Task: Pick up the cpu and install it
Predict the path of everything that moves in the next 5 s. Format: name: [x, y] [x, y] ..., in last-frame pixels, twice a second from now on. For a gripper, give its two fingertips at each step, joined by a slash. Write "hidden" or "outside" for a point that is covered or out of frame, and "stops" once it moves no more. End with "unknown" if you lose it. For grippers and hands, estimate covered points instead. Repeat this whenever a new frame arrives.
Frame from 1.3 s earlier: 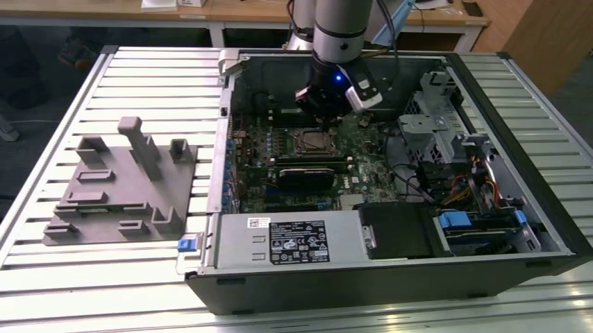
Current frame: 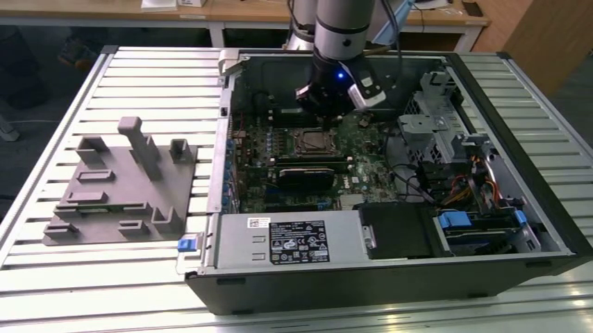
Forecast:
gripper: [325, 131]/[325, 131] [326, 136]/[326, 136] [327, 134]/[326, 134] [327, 131]/[327, 131] [328, 134]/[327, 134] [329, 139]/[328, 139] [329, 142]/[329, 142] [329, 143]/[328, 143] [327, 145]/[327, 145] [319, 145]/[319, 145] [315, 146]/[314, 146]

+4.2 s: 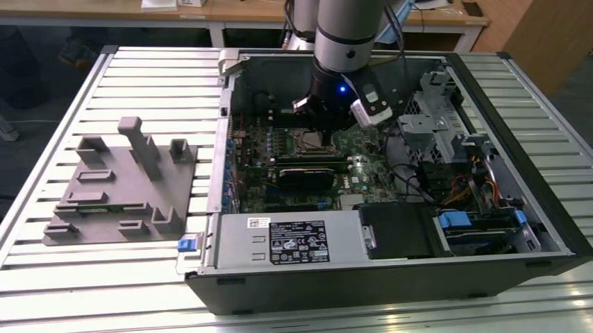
gripper: [325, 145]/[324, 145] [316, 146]/[316, 146] [314, 146]/[314, 146] [314, 147]/[313, 147] [313, 148]/[312, 148] [310, 150]/[309, 150] [308, 152]/[308, 152] stops

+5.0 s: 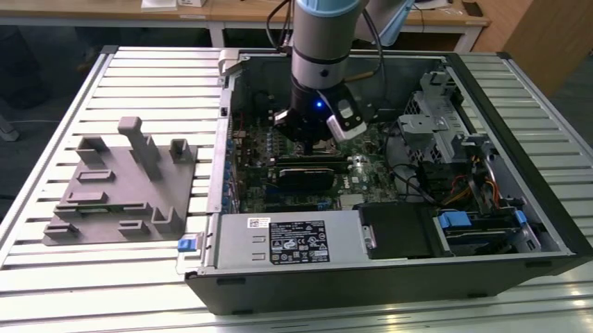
gripper: [307, 154]/[307, 154] [307, 154]/[306, 154] [302, 155]/[302, 155] [301, 155]/[301, 155] [299, 154]/[299, 154] [298, 153]/[297, 153] stops

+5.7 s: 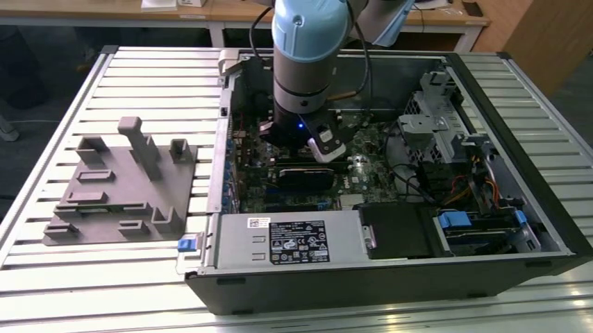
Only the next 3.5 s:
gripper: [293, 155]/[293, 155] [292, 155]/[292, 155] [291, 156]/[291, 156] [291, 155]/[291, 155] [291, 152]/[291, 152] [292, 147]/[291, 147] [292, 142]/[292, 142] [292, 137]/[292, 137]

